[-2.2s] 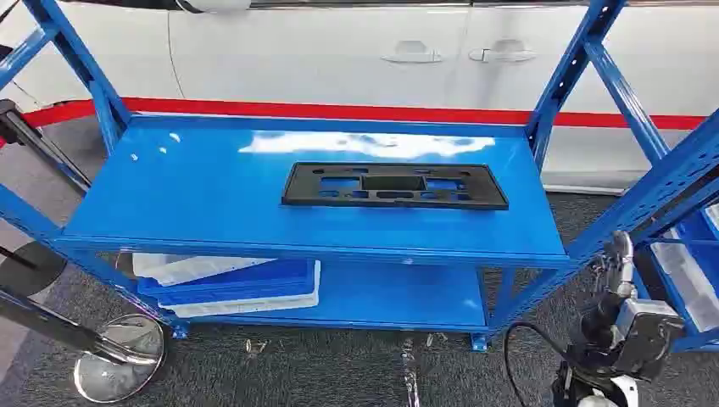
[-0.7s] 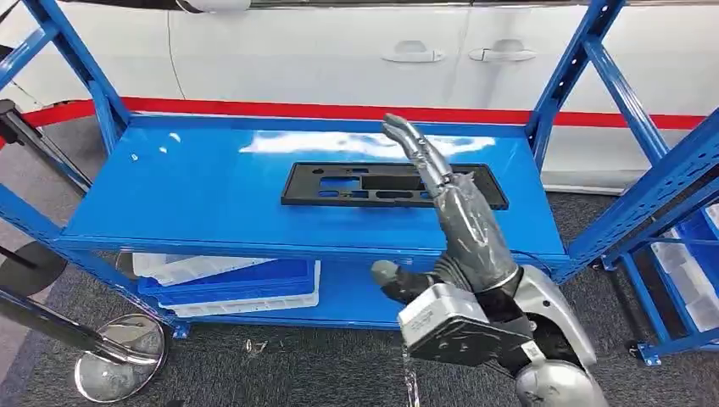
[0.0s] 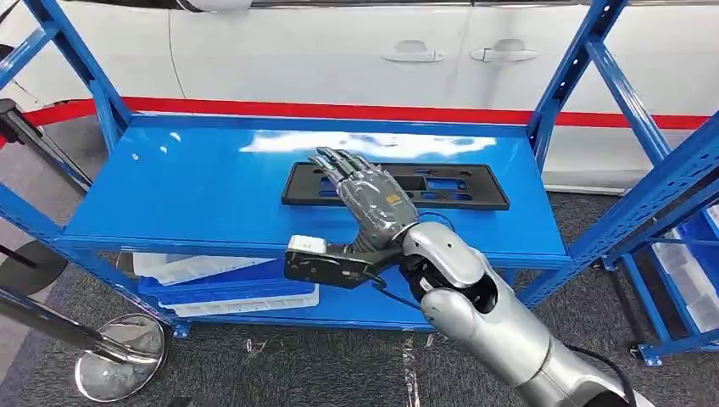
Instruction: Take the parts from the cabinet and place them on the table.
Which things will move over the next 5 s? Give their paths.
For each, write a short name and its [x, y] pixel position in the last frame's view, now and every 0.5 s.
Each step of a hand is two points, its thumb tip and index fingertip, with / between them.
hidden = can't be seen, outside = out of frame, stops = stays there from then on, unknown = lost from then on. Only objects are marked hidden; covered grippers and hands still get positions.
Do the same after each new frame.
black license plate holder: [394, 186] [394, 186] [394, 186] [394, 186] [394, 186] [394, 186] [392, 186] [366, 189] [358, 194] [359, 201] [355, 210]
right robot hand: [337, 247]/[311, 159] [375, 230]/[365, 165] [424, 217]/[426, 168] [464, 211]/[468, 166] [462, 211]/[465, 165] [444, 216]/[446, 168] [436, 217]/[437, 171] [429, 215]/[431, 169] [424, 216]/[426, 170] [395, 230]/[392, 182] [352, 251]/[339, 196]

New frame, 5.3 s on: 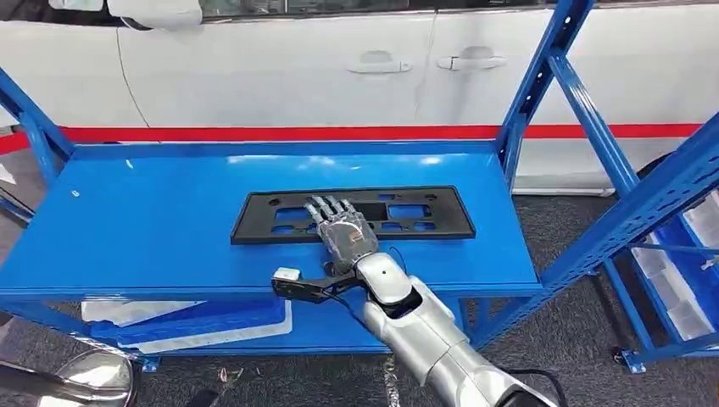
black license plate holder: [353, 215] [347, 224] [342, 233] [337, 234] [333, 228] [328, 164] [326, 164] [331, 178] [333, 178] [338, 179] [339, 177]
right robot hand: [326, 263]/[308, 205] [323, 261]/[305, 215] [320, 259]/[301, 225] [319, 252]/[299, 223] [319, 241]/[297, 212] [339, 208]/[312, 161] [346, 238]/[309, 196] [355, 252]/[314, 218] [362, 256]/[321, 219] [372, 255]/[335, 214] [374, 251]/[340, 207]

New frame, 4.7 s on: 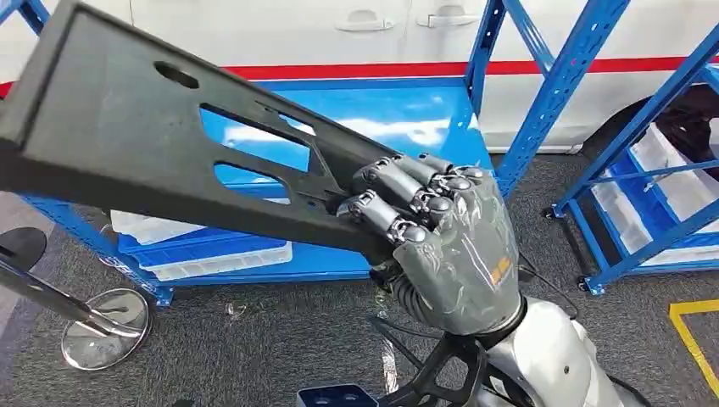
black license plate holder: [339, 180] [339, 175] [362, 182] [382, 187] [401, 190] [401, 188] [404, 182] [404, 177] [401, 175] [400, 174] [396, 172]
right robot hand: [376, 254]/[340, 212] [373, 250]/[340, 203] [398, 259]/[370, 210] [419, 268]/[395, 215] [437, 276]/[417, 220] [438, 276]/[417, 218] [440, 269]/[419, 208] [440, 263]/[418, 201] [437, 258]/[416, 195] [435, 253]/[416, 188] [432, 251]/[413, 186]

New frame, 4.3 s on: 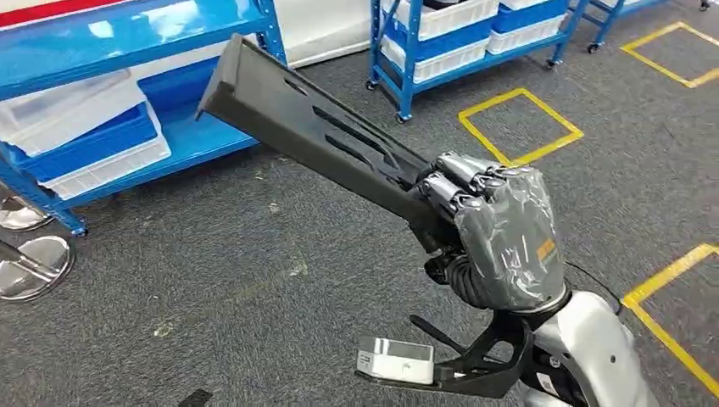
black license plate holder: [401, 174] [397, 173] [394, 171] [391, 169] [393, 164] [395, 159] [435, 139] [489, 112] hidden hidden hidden
right robot hand: [436, 254]/[417, 189] [433, 252]/[414, 186] [430, 250]/[411, 184] [428, 247]/[409, 181] [428, 242]/[410, 177] [428, 237]/[410, 172] [443, 199]/[423, 141] [463, 148]/[438, 101] outside outside outside

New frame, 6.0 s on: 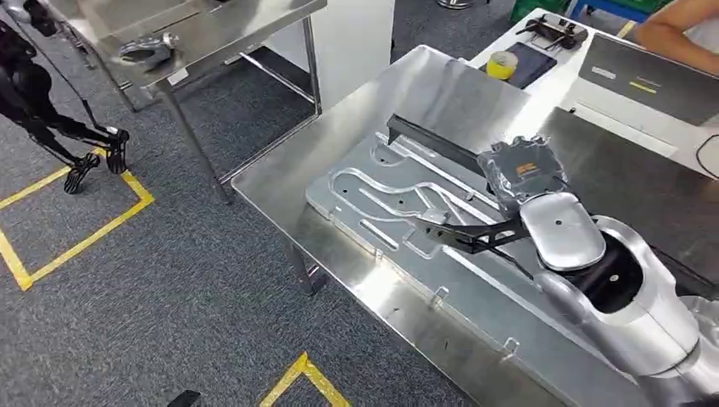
black license plate holder: [539, 206] [535, 219] [536, 230] [535, 238] [531, 246] [531, 248] [530, 251] [525, 268] [532, 290] [549, 322] [592, 357]
right robot hand: [494, 203]/[483, 161] [489, 211]/[478, 174] [489, 216]/[478, 182] [475, 216]/[473, 168] [449, 214]/[461, 143] [428, 204]/[448, 114] [407, 195]/[436, 84] [420, 201]/[424, 88] [427, 208]/[403, 99] [414, 210]/[377, 110] [370, 214]/[328, 114]

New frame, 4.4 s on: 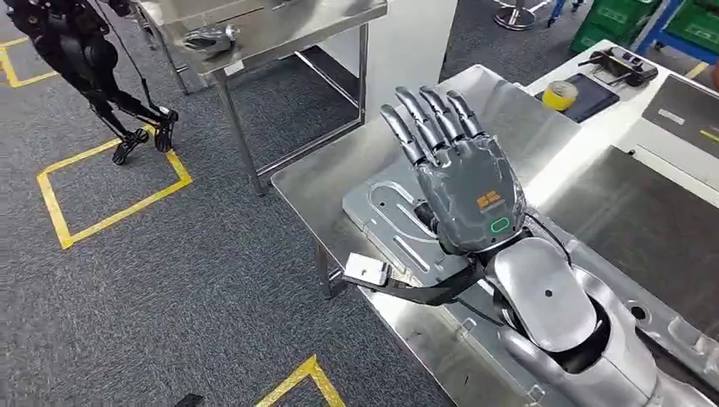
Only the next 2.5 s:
black license plate holder: [541, 315] [580, 352] [643, 376] [665, 396] hidden hidden
right robot hand: [421, 209]/[385, 109] [383, 214]/[343, 115] [319, 216]/[267, 114] [259, 226]/[182, 124] [204, 237]/[102, 135] [178, 243]/[64, 142]

